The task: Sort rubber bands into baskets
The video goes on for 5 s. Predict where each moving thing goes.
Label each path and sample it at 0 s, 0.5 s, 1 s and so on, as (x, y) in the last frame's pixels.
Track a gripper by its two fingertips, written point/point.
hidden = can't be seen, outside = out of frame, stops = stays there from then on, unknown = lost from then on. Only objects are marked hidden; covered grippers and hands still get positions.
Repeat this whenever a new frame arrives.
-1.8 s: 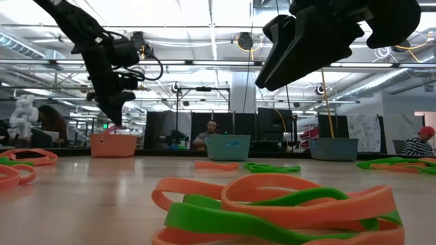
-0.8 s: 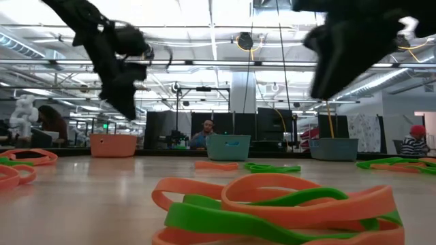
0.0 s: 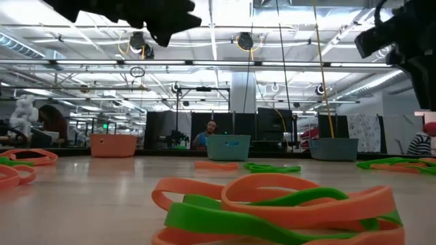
orange rubber band: (417, 163) (417, 163) (417, 163) (417, 164) (376, 129) (326, 88) (292, 57) (286, 77) (284, 73) (270, 74) (249, 77)
robot's left gripper: (201, 21)/(194, 7) (202, 26)/(195, 12) (202, 27)/(195, 13) (201, 28)/(195, 15) (202, 29)/(196, 16) (227, 38)/(224, 24) (264, 46)/(266, 28) (268, 70)/(274, 54) (271, 67)/(274, 50) (270, 68)/(273, 54) (271, 63)/(271, 63)
robot's right gripper: outside/(431, 107) outside (426, 154)/(424, 151) (434, 170)/(432, 167) (402, 150)/(402, 150) (325, 83)/(325, 83) (289, 57)/(289, 57) (288, 72)/(288, 72) (286, 71)/(286, 71) (281, 69)/(281, 69) (281, 68)/(281, 70)

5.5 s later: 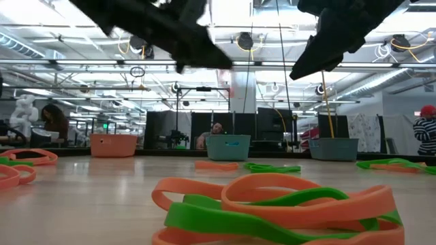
orange rubber band: (228, 80) (146, 92) (115, 123) (110, 132) hidden hidden hidden hidden hidden hidden hidden
orange rubber band: (228, 195) (228, 195) (228, 195) (228, 195) (228, 195) (228, 195) (228, 195) (228, 195) (229, 195) (229, 197) (218, 177)
green rubber band: (283, 222) (283, 222) (283, 222) (283, 222) (283, 222) (283, 222) (283, 222) (283, 222) (283, 222) (285, 219) (268, 185)
orange rubber band: (308, 201) (308, 201) (308, 201) (308, 201) (308, 201) (308, 201) (308, 201) (308, 201) (309, 201) (314, 199) (303, 191)
robot's left gripper: (234, 65)/(235, 64) (155, 89)/(155, 89) (120, 118)/(120, 118) (116, 128)/(119, 129) (108, 128)/(114, 129) (109, 100)/(109, 94) (109, 62)/(86, 37) (180, 101)/(132, 67) (200, 132)/(156, 109) (200, 211)/(148, 204) (179, 200)/(177, 200)
robot's right gripper: (295, 71)/(292, 78) (277, 64)/(276, 64) (285, 73)/(284, 73) (284, 72)/(283, 72) (284, 72)/(283, 72) (277, 66)/(276, 66) (281, 67)/(278, 69) (292, 61)/(286, 69) (298, 57)/(290, 65) (298, 57)/(290, 65) (305, 56)/(295, 65)

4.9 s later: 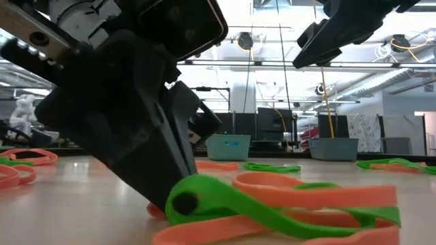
orange rubber band: (223, 201) (194, 78) (199, 90) (225, 170) (228, 181) (199, 156) (164, 123) (136, 108) (121, 120) hidden hidden
green rubber band: (281, 208) (215, 95) (222, 107) (244, 191) (247, 202) stops
orange rubber band: (314, 191) (261, 195) (260, 195) (255, 196) stops
green rubber band: (279, 206) (255, 214) stops
orange rubber band: (275, 233) (260, 232) stops
robot's left gripper: (179, 215)/(174, 215) (184, 71)/(183, 71) (182, 46)/(182, 46) (187, 186)/(171, 189) (180, 192)/(157, 198) (179, 172)/(178, 172) (155, 100)/(154, 100) (124, 99)/(124, 99) (113, 115)/(113, 115) (113, 125)/(115, 126) (120, 125)/(125, 127)
robot's right gripper: (305, 56)/(295, 65) (307, 56)/(296, 65) (307, 55)/(296, 65) (307, 56)/(297, 65) (307, 56)/(297, 66) (307, 56)/(297, 66) (302, 52)/(292, 62) (238, 66)/(239, 70) (232, 91)/(234, 92) (235, 95)/(236, 96) (242, 103)/(243, 103)

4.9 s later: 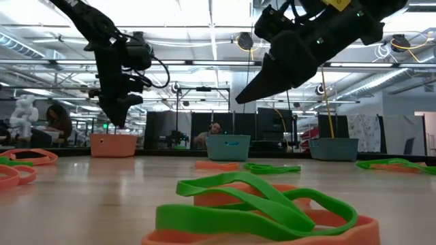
orange rubber band: (217, 165) (217, 165) (217, 165) (217, 165) (217, 165) (213, 160) (190, 128) (133, 112) (108, 122) hidden hidden
robot's left gripper: (117, 126)/(122, 128) (172, 98)/(174, 96) (232, 69)/(227, 66) (235, 135)/(235, 137) (221, 158)/(220, 161) (212, 167)/(212, 170) (200, 117)/(200, 117) (131, 106)/(131, 106) (112, 118)/(112, 118) (111, 123)/(113, 124) (108, 120)/(112, 122)
robot's right gripper: (238, 100)/(240, 101) (273, 90)/(270, 92) (292, 87)/(285, 91) (293, 89)/(287, 93) (293, 89)/(287, 93) (292, 88)/(286, 92) (293, 89)/(287, 93) (289, 85)/(283, 90) (288, 83)/(282, 87) (343, 99)/(334, 108) (418, 73)/(399, 86)

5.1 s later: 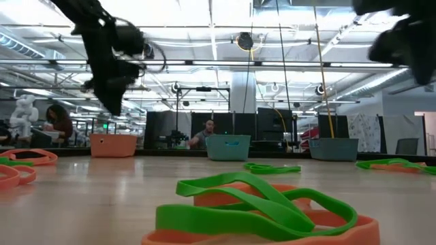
orange rubber band: hidden hidden hidden hidden hidden (341, 22) (311, 37) (289, 50) (283, 57) (269, 63) (240, 72)
robot's left gripper: (114, 116)/(118, 117) (170, 19)/(166, 7) (181, 19)/(176, 7) (183, 16)/(178, 4) (192, 2)/outside (262, 16)/outside (276, 43)/(279, 19) (275, 45)/(278, 22) (273, 54)/(277, 33) (272, 57)/(276, 39) (275, 46)/(275, 46)
robot's right gripper: outside/(427, 83) outside outside outside outside (311, 14)/(311, 14) (288, 39)/(288, 39) (280, 52)/(280, 52) (275, 58)/(275, 58) stops

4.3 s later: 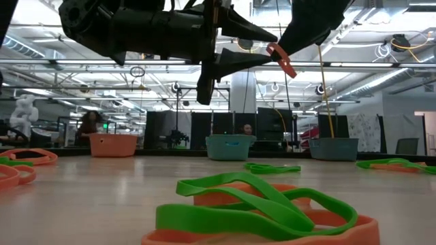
orange rubber band: (281, 60) (252, 69) (222, 77) (192, 86) (145, 110) (113, 127) hidden hidden hidden hidden hidden
robot's left gripper: (272, 57)/(276, 38) (274, 47)/(275, 45) (275, 47)/(275, 47) (204, 85)/(204, 85) (126, 105)/(126, 105) (120, 123)/(121, 123) (116, 132)/(122, 135) (126, 117)/(133, 118) (183, 65)/(185, 56) (191, 64)/(193, 55) (190, 65)/(193, 56)
robot's right gripper: (274, 60)/(274, 60) (274, 60)/(274, 60) (277, 59)/(277, 61) (296, 43)/(291, 50) (304, 57)/(299, 61) (308, 67)/(302, 70) (308, 67)/(302, 70) (366, 113)/(360, 110) (383, 149)/(380, 145) (382, 163)/(383, 162) (379, 164)/(382, 163)

